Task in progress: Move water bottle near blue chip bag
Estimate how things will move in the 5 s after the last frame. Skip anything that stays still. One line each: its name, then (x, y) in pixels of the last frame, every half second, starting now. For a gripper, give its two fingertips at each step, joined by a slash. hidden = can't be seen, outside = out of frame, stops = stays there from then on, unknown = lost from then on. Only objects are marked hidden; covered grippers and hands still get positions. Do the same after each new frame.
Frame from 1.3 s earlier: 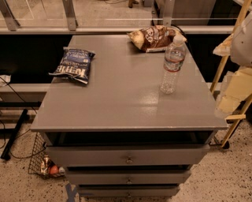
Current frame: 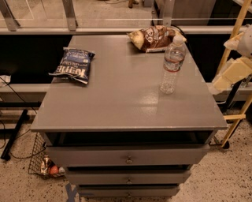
clear plastic water bottle: (172, 65) (172, 65) (172, 65) (172, 65) (172, 65) (172, 64) (176, 56) (173, 57) (158, 49) (129, 39) (112, 40)
robot gripper with yellow fingers: (211, 91)/(225, 45) (203, 80)/(220, 38) (189, 71)/(202, 33) (181, 70)/(189, 33) (171, 67)/(178, 38) (165, 63)/(172, 43) (168, 55)/(174, 35) (165, 56)/(171, 36) (150, 49)/(157, 28) (120, 39)/(126, 21) (103, 40)/(109, 22)

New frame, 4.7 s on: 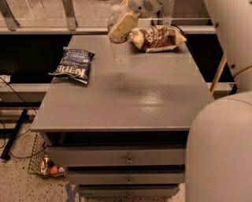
clear plastic water bottle: (119, 36) (108, 42) (102, 46) (97, 48) stops
robot gripper with yellow fingers: (111, 36)/(116, 19) (100, 42)/(105, 24) (93, 45)/(99, 28) (88, 47)/(94, 31) (86, 48)/(92, 32) (86, 49)/(92, 33) (85, 49)/(92, 33) (86, 51)/(93, 31) (87, 59)/(96, 24) (92, 57)/(100, 22) (105, 52)/(113, 17)

